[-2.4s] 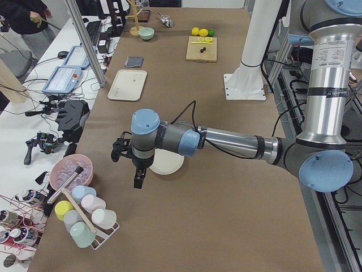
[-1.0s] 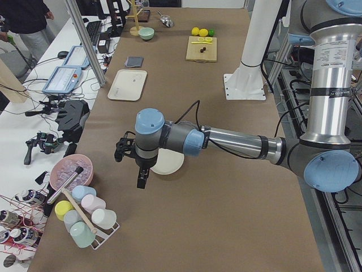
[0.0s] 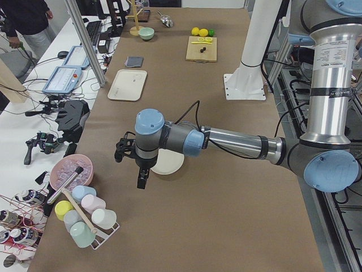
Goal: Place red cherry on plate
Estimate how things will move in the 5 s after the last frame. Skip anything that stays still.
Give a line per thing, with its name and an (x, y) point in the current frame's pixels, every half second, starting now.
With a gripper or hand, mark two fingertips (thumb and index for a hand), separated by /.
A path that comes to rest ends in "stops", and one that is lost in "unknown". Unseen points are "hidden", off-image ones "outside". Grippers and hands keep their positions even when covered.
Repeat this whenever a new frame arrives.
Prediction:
round cream plate: (166, 160) (166, 160) (166, 159) (166, 158) (166, 156) (166, 155) (166, 155) (166, 155) (164, 152) (158, 145) (153, 138)
robot's left gripper: (142, 187)/(147, 168) (142, 187)/(147, 168) (144, 179)/(149, 160) (149, 183)/(155, 166) (159, 181)/(164, 165) (162, 182)/(167, 166) (163, 181)/(168, 168) (162, 178)/(165, 169) (160, 176)/(162, 169) (157, 170)/(157, 170) (146, 153)/(146, 152)

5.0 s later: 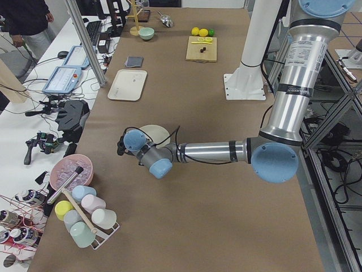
round cream plate: (153, 138) (150, 101) (158, 92) (167, 87) (175, 82) stops
robot's left gripper: (145, 152)/(145, 151) (148, 112)/(148, 111) (164, 94)/(164, 93) (174, 92)/(174, 91) (177, 92)/(177, 90) (171, 96)/(171, 85) (160, 99)/(161, 87) stops
robot's right gripper: (176, 1)/outside (175, 2)/outside (171, 8)/(173, 4) (176, 22)/(178, 18) (183, 33)/(184, 29) (188, 40)/(189, 35) (196, 46)/(197, 40) (202, 51)/(202, 45) (204, 52)/(204, 47) stops

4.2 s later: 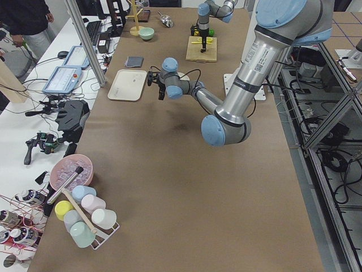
dark red cherry pair: (203, 50) (203, 49) (203, 49) (200, 50) (196, 52) (192, 55) (183, 66) (174, 77) (176, 83) stops
robot's left gripper: (160, 99)/(161, 87) (160, 99)/(161, 87) (160, 99)/(161, 87) (159, 99)/(159, 87) (140, 105)/(143, 92) (127, 126)/(132, 113) (118, 152)/(126, 137) (115, 170)/(123, 154) (113, 172)/(122, 155) (113, 180)/(124, 163) (123, 184)/(132, 166)
robot's right gripper: (204, 52)/(204, 47) (205, 51)/(205, 46) (205, 49)/(205, 47) (204, 48)/(204, 48) (200, 49)/(200, 49) (193, 55)/(193, 55) (184, 64)/(184, 64) (177, 77)/(177, 76) (177, 81)/(177, 79) (169, 67)/(171, 61) (170, 34)/(170, 28)

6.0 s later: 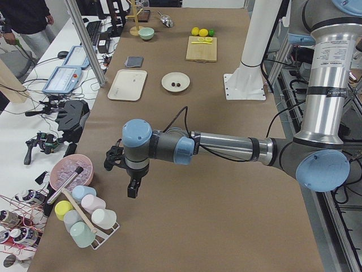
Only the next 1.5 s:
hand on the left: (16, 40)/(14, 44) (28, 28)/(27, 32) (40, 16)/(41, 19) (46, 10)/(48, 13)

